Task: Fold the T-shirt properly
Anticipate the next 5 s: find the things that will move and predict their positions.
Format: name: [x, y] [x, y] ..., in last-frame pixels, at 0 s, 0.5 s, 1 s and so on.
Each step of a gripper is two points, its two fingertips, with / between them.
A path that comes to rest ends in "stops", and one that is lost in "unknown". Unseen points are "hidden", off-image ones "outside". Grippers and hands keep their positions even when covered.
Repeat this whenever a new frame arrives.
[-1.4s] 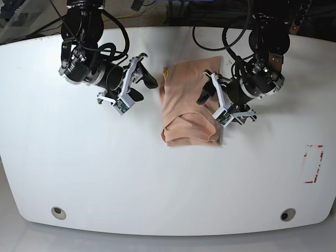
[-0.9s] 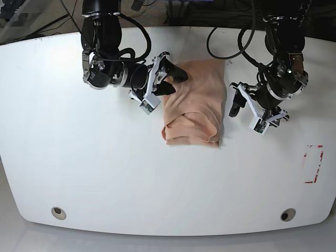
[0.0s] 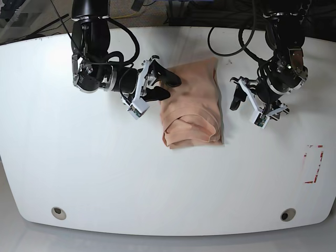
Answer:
peach T-shirt: [192, 105] [190, 108] [188, 108] [194, 107] [224, 111] [255, 115] [284, 109] [313, 100] [331, 95] stops
robot's left gripper: [251, 122]/[234, 113] [251, 121]/[233, 112] [214, 133]/[197, 122] [193, 132]/[173, 126] [192, 112]/[172, 105] [258, 112]/[238, 104] [334, 100]/[318, 93] outside [299, 138]/[280, 130] [263, 101]/[242, 94] [248, 35]/[226, 29]
robot's right gripper: [177, 86]/[168, 96] [172, 90]/[162, 97] [167, 98]/[156, 108] [116, 115]/[104, 120] [107, 115]/[95, 118] [108, 116]/[96, 119] [109, 112]/[96, 115] [108, 111]/[96, 115] [108, 136]/[93, 142] [115, 106]/[101, 112] [102, 57]/[89, 61]

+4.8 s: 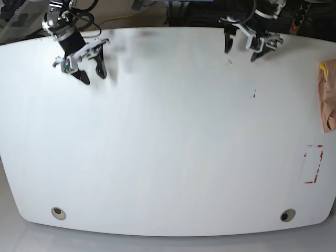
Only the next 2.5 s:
robot's left gripper: [252, 59]/[231, 52] [249, 3]/outside outside outside [244, 2]/[228, 0] unknown
robot's right gripper: [102, 80]/[88, 85] [96, 18]/[83, 21] outside outside [130, 6]/[119, 6] unknown

